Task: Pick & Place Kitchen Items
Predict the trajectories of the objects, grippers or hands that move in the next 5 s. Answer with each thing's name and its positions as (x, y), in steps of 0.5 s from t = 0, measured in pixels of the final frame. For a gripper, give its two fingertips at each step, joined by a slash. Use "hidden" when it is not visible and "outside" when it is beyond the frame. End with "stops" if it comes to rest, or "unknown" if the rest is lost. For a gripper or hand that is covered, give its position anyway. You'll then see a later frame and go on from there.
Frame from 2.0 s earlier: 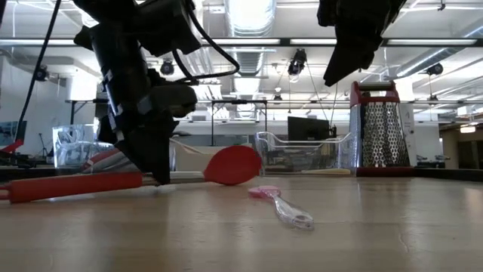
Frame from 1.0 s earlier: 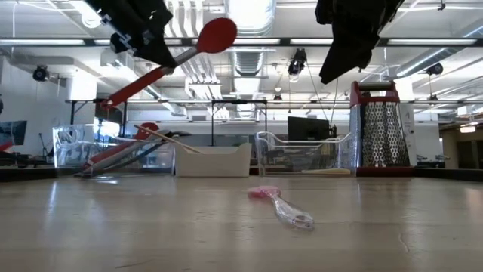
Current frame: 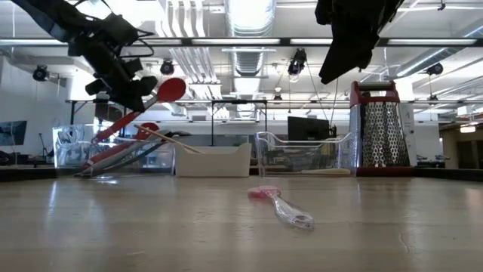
red silicone spoon: (140, 110) (132, 128) (128, 141) stops
robot's left gripper: (140, 108)/(142, 108) (133, 124)/(135, 124) (129, 136)/(132, 136) (125, 127)/(137, 128) (136, 103)/(147, 101) (155, 74)/(163, 63) (171, 60)/(176, 47) (173, 56)/(178, 42) stops
robot's right gripper: (321, 78)/(323, 83) (320, 78)/(322, 83) (319, 77)/(321, 82) (318, 77)/(321, 82) (319, 76)/(321, 82) (455, 102)/(457, 106) outside outside outside outside outside

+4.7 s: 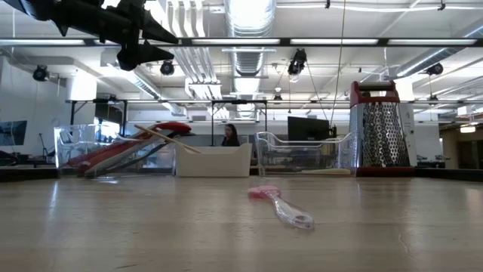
metal knife: hidden hidden (462, 143) (456, 151) (374, 122) (319, 105) (315, 136) (319, 160) (320, 168) stops
robot's right gripper: outside outside outside outside (369, 124)/(369, 124) (315, 103)/(315, 103) (315, 135)/(315, 135) (321, 158)/(321, 158) (324, 167)/(324, 167) (319, 164)/(319, 163) (317, 140)/(318, 139)

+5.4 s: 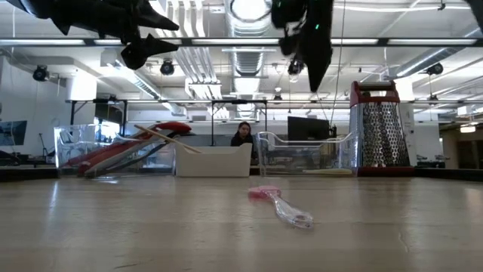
robot's left gripper: (178, 47)/(178, 28) (204, 42)/(192, 25) (237, 79)/(216, 74) (228, 109)/(241, 93) (233, 146)/(255, 130) (224, 174)/(247, 168) (239, 185)/(263, 178) (243, 195)/(267, 188) (247, 199)/(286, 186) (229, 244)/(268, 242) (242, 172)/(278, 164)
robot's right gripper: (314, 94)/(314, 94) (337, 48)/(338, 49) (345, 57)/(347, 58) (352, 69)/(353, 71) stops

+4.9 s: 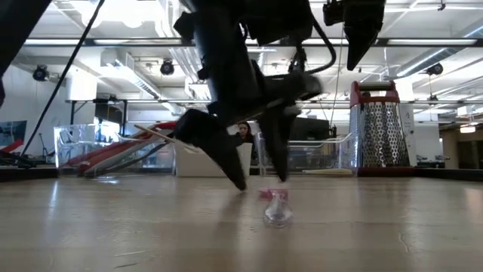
pink brush with clear handle: (276, 207) (276, 207) (276, 207) (277, 207) (285, 203) (288, 202) (266, 203) (251, 204) (220, 198) (197, 172) (191, 136)
robot's left gripper: (241, 186)/(278, 177) (252, 159)/(291, 147) (251, 186)/(294, 177) (235, 210)/(273, 212) (214, 227)/(249, 234) (221, 205)/(256, 208) (260, 171)/(298, 162) (249, 216)/(287, 216) (210, 244)/(235, 258) (227, 230)/(235, 234) (232, 128)/(235, 129)
robot's right gripper: (350, 70)/(350, 71) (350, 70)/(351, 71) (350, 70)/(351, 71) (350, 70)/(350, 71) (350, 70)/(350, 71) (350, 70)/(350, 71) (350, 70)/(350, 71) (350, 70)/(350, 71) (350, 70)/(350, 71) (351, 70)/(351, 71) (361, 71)/(361, 72)

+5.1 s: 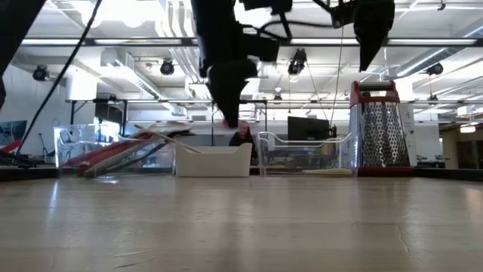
pink brush with clear handle: (190, 128) (189, 166) (181, 178) (181, 178) (181, 178) (181, 178) (180, 178) (184, 164) (192, 141) (199, 123) (210, 127)
robot's left gripper: (229, 121)/(231, 123) (224, 113)/(224, 113) (199, 102)/(199, 102) (177, 111)/(175, 112) (180, 142)/(174, 144) (182, 157)/(178, 158) (182, 182)/(177, 185) (188, 182)/(187, 183) (195, 158)/(195, 158) (221, 114)/(220, 115) (227, 125)/(227, 126)
robot's right gripper: (363, 70)/(363, 71) (387, 73)/(388, 74) (419, 101)/(420, 101) (389, 104)/(390, 105) (359, 89)/(361, 91) (349, 93)/(351, 95) stops

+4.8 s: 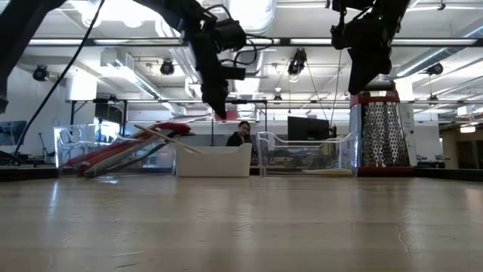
pink brush with clear handle: (204, 116) (213, 141) (213, 157) hidden hidden hidden hidden hidden hidden hidden hidden
robot's left gripper: (221, 115)/(221, 116) (227, 140)/(227, 141) (226, 154)/(226, 155) (224, 149)/(223, 152) (246, 78)/(247, 78) outside (127, 22)/(127, 22) (123, 41)/(122, 41) (122, 60)/(120, 59) stops
robot's right gripper: (351, 93)/(352, 95) (351, 93)/(352, 95) (350, 93)/(352, 95) (351, 93)/(352, 95) (315, 74)/(315, 75) (338, 12)/(337, 12) (373, 22)/(373, 23) (387, 39)/(386, 39) (387, 70)/(386, 70) (386, 78)/(385, 78) (385, 85)/(385, 85)

